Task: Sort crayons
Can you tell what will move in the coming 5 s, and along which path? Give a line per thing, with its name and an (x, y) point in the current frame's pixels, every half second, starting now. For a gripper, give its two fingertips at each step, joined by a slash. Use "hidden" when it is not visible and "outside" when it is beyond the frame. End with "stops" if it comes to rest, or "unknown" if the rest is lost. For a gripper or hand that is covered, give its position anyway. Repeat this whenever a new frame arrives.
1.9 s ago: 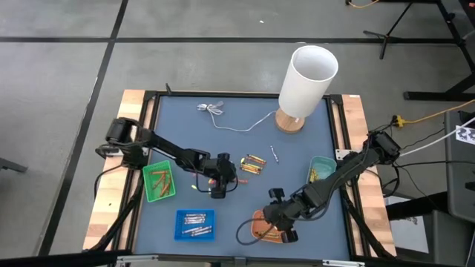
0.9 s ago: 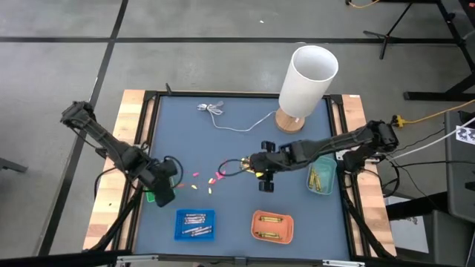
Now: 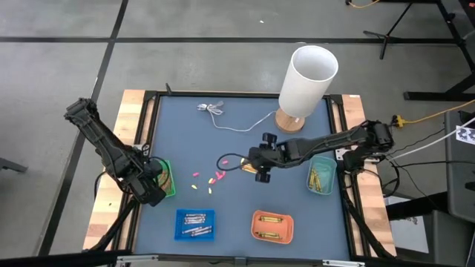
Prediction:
robot's left gripper: (151, 189)/(152, 191) (152, 187)/(155, 190) (153, 187)/(156, 190) (153, 187)/(156, 190) (154, 188)/(156, 190) (154, 188)/(156, 190) (154, 188)/(156, 190) (155, 187)/(157, 190) (179, 175)/(181, 178) (198, 169)/(200, 173) (205, 173)/(207, 176)
robot's right gripper: (255, 160)/(256, 153) (255, 160)/(257, 153) (254, 160)/(255, 154) (252, 161)/(253, 154) (252, 158)/(253, 152) (252, 158)/(253, 152) (257, 160)/(258, 153) (255, 160)/(256, 154) (256, 157)/(256, 157) (255, 157)/(255, 157) (255, 166)/(255, 166)

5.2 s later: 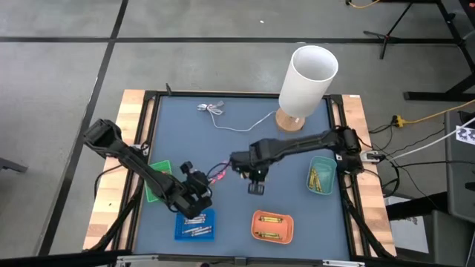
robot's left gripper: (210, 176)/(212, 180) (219, 185)/(220, 189) stops
robot's right gripper: (256, 178)/(256, 178) (264, 215)/(264, 215) (266, 232)/(266, 231) (265, 231)/(265, 225) (261, 218)/(261, 212) (268, 186)/(267, 181) (256, 161)/(257, 157) (251, 164)/(252, 159) stops

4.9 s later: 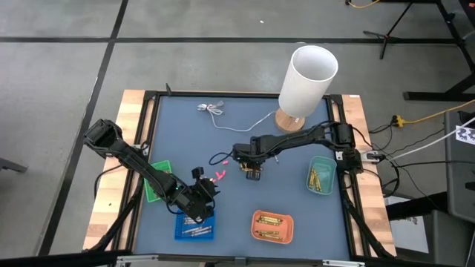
orange crayon: hidden hidden hidden hidden (199, 158) (196, 176) (195, 179) stops
robot's left gripper: (219, 187)/(220, 192) (219, 187)/(220, 191) (221, 188)/(222, 192) (213, 201)/(212, 206) (198, 195)/(198, 200) (198, 185)/(199, 190) (198, 185)/(199, 190) (200, 188)/(200, 192) (199, 186)/(200, 191) (202, 181)/(203, 186) (203, 179)/(205, 183)
robot's right gripper: (251, 162)/(252, 158) (251, 161)/(251, 160) (244, 159)/(244, 158) (221, 159)/(221, 159) (196, 161)/(196, 160) (193, 177)/(193, 176) (192, 181)/(192, 181) (194, 184)/(194, 183) (195, 186)/(195, 186) (193, 185)/(193, 184) (193, 182)/(192, 181)

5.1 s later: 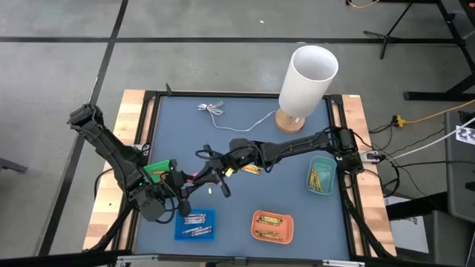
orange crayon: (194, 180) (194, 180) (193, 188) hidden hidden (168, 185) stops
robot's left gripper: (203, 179)/(205, 183) (204, 181)/(204, 181) (203, 187)/(203, 188) (176, 188)/(176, 189) (160, 184)/(160, 184) (161, 182)/(163, 185) stops
robot's right gripper: (193, 182)/(193, 181) (193, 182)/(193, 181) (196, 186)/(194, 181) (219, 188)/(217, 181) (232, 176)/(232, 170) (242, 176)/(242, 169) (247, 178)/(247, 171) (248, 176)/(248, 169) (248, 175)/(248, 169) (243, 172)/(243, 166) (244, 170)/(244, 163)

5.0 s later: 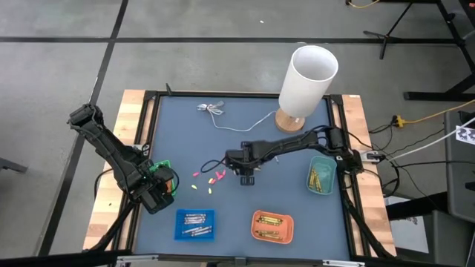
yellow crayon: hidden hidden (251, 167) hidden hidden hidden hidden hidden (267, 231) stops
robot's left gripper: (165, 182)/(166, 186) (165, 182)/(167, 185) (167, 182)/(169, 185) (179, 183)/(181, 186) (180, 183)/(182, 186) (180, 183)/(182, 186) (181, 183)/(182, 187) (181, 184)/(183, 187) (185, 180)/(187, 183) (188, 177)/(190, 180) (190, 175)/(192, 179)
robot's right gripper: (244, 170)/(244, 163) (245, 172)/(245, 166) (245, 170)/(245, 170) (246, 176)/(246, 175) (243, 202)/(243, 201) (258, 231)/(258, 230) (261, 225)/(261, 224) (262, 226)/(261, 223) (269, 218)/(267, 212) (273, 186)/(272, 179) (259, 157)/(260, 151)

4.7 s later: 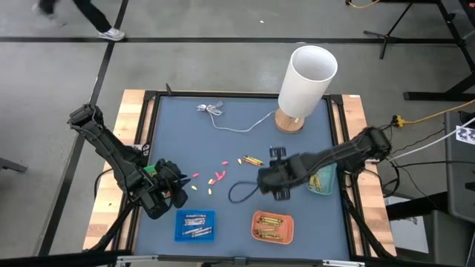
yellow crayon: (255, 159) (255, 159) (255, 159) (255, 159) (255, 159) (255, 159) hidden hidden hidden hidden (269, 220)
robot's left gripper: (188, 177)/(190, 180) (190, 176)/(192, 179) (191, 177)/(193, 180) (191, 177)/(193, 180) (191, 177)/(193, 180) (191, 177)/(193, 180) (199, 176)/(201, 179) (216, 182)/(218, 186) (225, 186)/(226, 190) (244, 172)/(244, 177) (249, 160)/(249, 164)
robot's right gripper: (272, 176)/(272, 169) (253, 151)/(255, 145) (252, 157)/(254, 152) (252, 159)/(254, 154) (256, 160)/(257, 155) (257, 158)/(257, 156) (258, 156)/(258, 155) (257, 171)/(257, 171) (268, 210)/(268, 209) (270, 233)/(269, 232) (268, 235)/(267, 232)

